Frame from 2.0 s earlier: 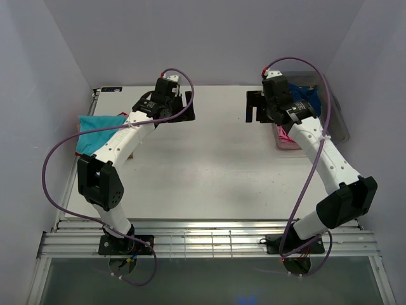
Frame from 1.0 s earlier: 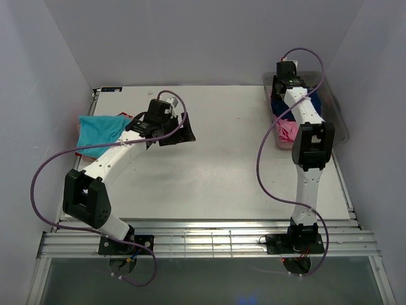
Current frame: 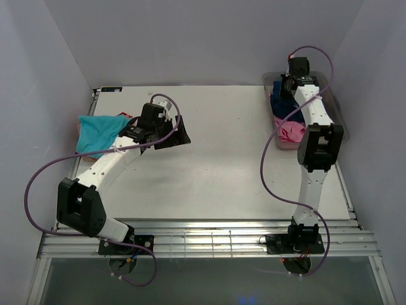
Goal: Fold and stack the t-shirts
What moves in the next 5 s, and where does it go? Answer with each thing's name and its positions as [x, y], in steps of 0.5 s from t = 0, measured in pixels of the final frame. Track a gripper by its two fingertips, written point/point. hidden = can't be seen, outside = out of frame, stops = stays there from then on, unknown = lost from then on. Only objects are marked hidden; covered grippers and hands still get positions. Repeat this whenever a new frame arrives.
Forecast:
navy blue t-shirt: [294, 103] [241, 106] [212, 147] [211, 164] [211, 164] [211, 164] [211, 164] [211, 164] [211, 164] [211, 165] [198, 124]
robot's left gripper: [172, 145]/[190, 141] [174, 147]/[190, 143] [167, 148]/[183, 144] [160, 160]/[173, 156] [146, 150]/[159, 145] [145, 150]/[157, 146] [147, 150]/[154, 148] [152, 152]/[153, 151] [153, 152]/[153, 152] [153, 152]/[153, 152] [147, 84]/[147, 84]
robot's right gripper: [283, 97]/[283, 97] [245, 47]/[245, 47] [242, 115]/[243, 115] [246, 146]/[256, 146] [242, 148]/[251, 148] [235, 136]/[244, 136] [233, 129]/[242, 128] [234, 129]/[243, 128] [233, 135]/[241, 134] [243, 145]/[243, 145] [255, 77]/[255, 77]

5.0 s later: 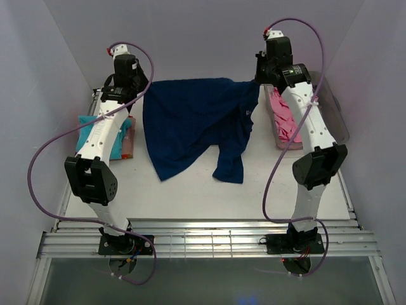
navy blue t-shirt: [197, 121] [227, 109] [221, 128] [207, 182] [207, 189] [207, 189] [207, 189] [207, 189] [207, 185] [203, 148] [199, 99]
robot's left gripper: [146, 80]/[146, 80] [133, 65]/[133, 65] [128, 52]/[128, 52] [149, 144]/[149, 144] [147, 143]/[147, 143] [146, 143]/[146, 143] [147, 146]/[147, 146] [147, 147]/[147, 147] [145, 149]/[145, 149] [149, 84]/[149, 84] [121, 39]/[121, 39]
robot's right gripper: [258, 76]/[258, 76] [277, 58]/[277, 58] [290, 48]/[290, 48] [251, 166]/[251, 166] [247, 193]/[265, 190] [254, 175]/[263, 176] [257, 186]/[266, 188] [256, 181]/[264, 183] [257, 172]/[257, 172] [251, 58]/[251, 58] [268, 32]/[268, 32]

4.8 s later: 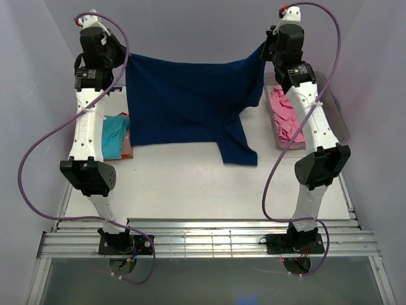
navy blue t-shirt: [195, 102] [204, 95] [213, 127] [211, 167] [208, 166] [206, 165] [206, 165] [206, 165] [206, 159] [207, 148] [207, 144]
robot's left gripper: [127, 49]/[127, 49] [131, 63]/[131, 63] [99, 36]/[99, 36] [138, 94]/[138, 94] [136, 112]/[146, 107] [149, 107]/[155, 105] [170, 146]/[170, 146] [171, 159]/[171, 159] [173, 145]/[173, 145] [173, 133]/[173, 133] [175, 120]/[175, 120]
robot's right gripper: [265, 44]/[265, 44] [264, 48]/[264, 48] [301, 36]/[301, 36] [265, 49]/[265, 49] [238, 94]/[247, 93] [246, 109]/[248, 109] [245, 154]/[245, 154] [245, 166]/[245, 166] [243, 156]/[243, 156] [244, 142]/[244, 142] [246, 126]/[247, 126]

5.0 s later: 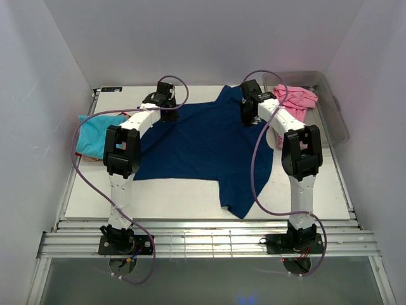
navy blue t-shirt: [207, 144] [206, 144] [206, 144] [206, 145] [205, 148] [204, 151] [205, 152] stops
robot's left gripper: [175, 120]/[175, 120] [166, 142]/[169, 141] [168, 166]/[168, 166] [170, 166]/[170, 166] [167, 177]/[167, 177] [165, 179]/[165, 179] [163, 176]/[163, 176] [163, 173]/[163, 173] [176, 120]/[190, 116] [196, 116]/[207, 113] [200, 115]/[211, 111]
robot's right gripper: [246, 125]/[247, 125] [247, 159]/[248, 159] [248, 190]/[248, 190] [252, 199]/[252, 199] [257, 201]/[257, 201] [247, 204]/[247, 204] [252, 210]/[252, 210] [261, 211]/[261, 211] [247, 140]/[249, 140] [248, 109]/[250, 110] [244, 100]/[251, 102]

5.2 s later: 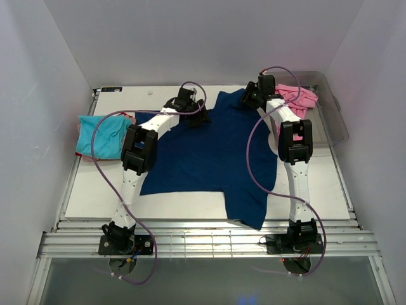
robot's left gripper: [201, 126]/[212, 122] [206, 147]/[216, 145] [204, 147]/[216, 146] [203, 137]/[216, 135] [195, 127]/[210, 124] [170, 131]/[184, 127] [161, 134]/[175, 129] [153, 133]/[166, 127] [171, 124]/[184, 120] [166, 133]/[181, 130] [163, 153]/[163, 153]
robot's right gripper: [240, 100]/[246, 103] [241, 101]/[241, 101] [240, 108]/[241, 109] [226, 91]/[226, 91] [228, 106]/[228, 106] [234, 106]/[234, 106] [236, 108]/[236, 108] [242, 107]/[242, 107] [246, 95]/[256, 97] [238, 103]/[238, 103] [246, 164]/[246, 164]

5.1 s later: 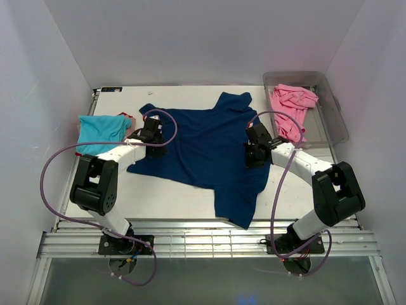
robot's left gripper: [163, 153]/[163, 153] [161, 163]/[161, 163] [156, 174]/[156, 174] [148, 170]/[160, 166] [140, 189]/[151, 183] [131, 201]/[138, 194] [125, 199]/[131, 193] [128, 199]/[133, 192] [130, 196]/[134, 190] [132, 192]/[132, 191] [132, 192]/[132, 191]
robot's right gripper: [247, 167]/[247, 167] [249, 174]/[249, 174] [256, 175]/[256, 175] [262, 172]/[265, 172] [264, 192]/[269, 192] [264, 208]/[268, 208] [262, 210]/[266, 210] [262, 211]/[266, 211] [262, 212]/[266, 212] [262, 216]/[269, 216] [257, 216]/[264, 216]

